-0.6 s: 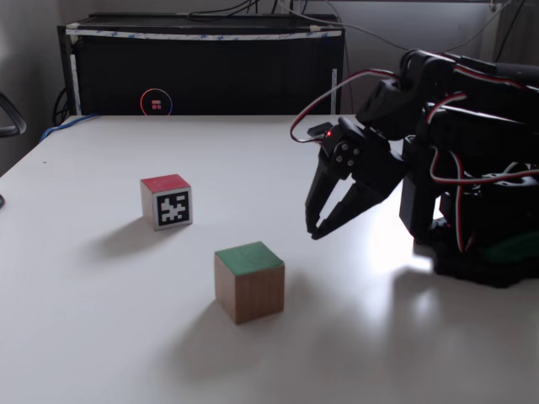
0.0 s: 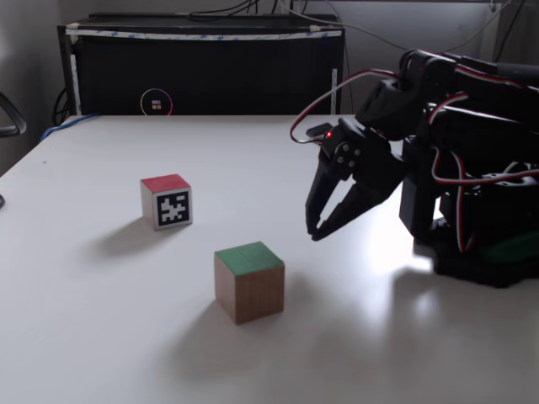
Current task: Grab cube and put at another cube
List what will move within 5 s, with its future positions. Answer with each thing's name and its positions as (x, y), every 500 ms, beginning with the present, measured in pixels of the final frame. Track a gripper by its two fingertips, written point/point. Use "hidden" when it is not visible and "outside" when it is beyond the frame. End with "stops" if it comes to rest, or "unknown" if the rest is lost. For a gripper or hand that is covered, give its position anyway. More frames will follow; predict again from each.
wooden cube with green top: (249, 282) (249, 282) (249, 282) (249, 282) (232, 251) (205, 200) (174, 170) (165, 164) (161, 160) stops
gripper: (315, 239)/(315, 239) (308, 235)/(288, 228) (281, 250)/(231, 244) (272, 280)/(216, 282) (252, 294)/(209, 296) (220, 216)/(180, 201) (189, 185)/(155, 170) (184, 179)/(150, 167) (181, 157)/(149, 142) (174, 168)/(143, 157) (177, 171)/(146, 162)

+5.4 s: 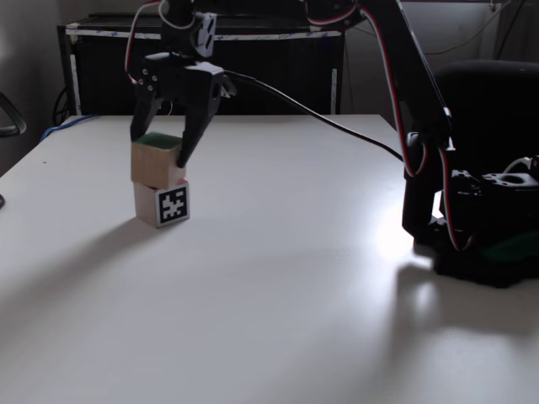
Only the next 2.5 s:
gripper: (178, 170)/(141, 158) (187, 165)/(137, 152) (243, 178)/(211, 154) (281, 214)/(281, 214) (314, 239)/(314, 239) (315, 239)/(315, 239)

